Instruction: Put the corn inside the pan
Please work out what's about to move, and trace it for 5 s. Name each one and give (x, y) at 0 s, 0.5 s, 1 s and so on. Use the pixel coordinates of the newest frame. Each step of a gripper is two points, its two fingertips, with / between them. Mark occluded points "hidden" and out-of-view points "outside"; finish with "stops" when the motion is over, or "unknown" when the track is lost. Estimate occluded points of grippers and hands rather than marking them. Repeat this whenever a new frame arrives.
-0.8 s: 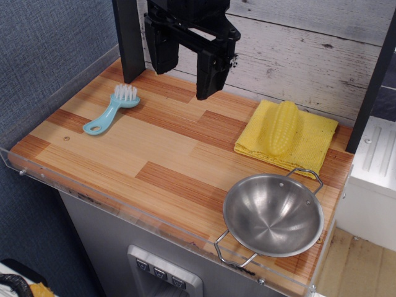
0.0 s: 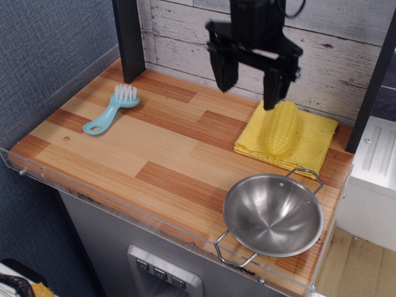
yellow corn cob: (282, 128) (282, 128) (280, 130) (282, 128) (282, 129) (259, 144) (251, 177) (274, 199) (287, 201) (281, 209) (280, 207)
black robot gripper: (225, 91)/(269, 110) (239, 108)/(280, 127) (249, 122)/(289, 142) (262, 129)/(295, 145) (266, 132)/(295, 146) (243, 144)/(272, 163) (235, 175)/(263, 199) (258, 196)/(285, 222) (273, 191)/(303, 220) (258, 173)/(295, 208) (205, 105)/(247, 138)

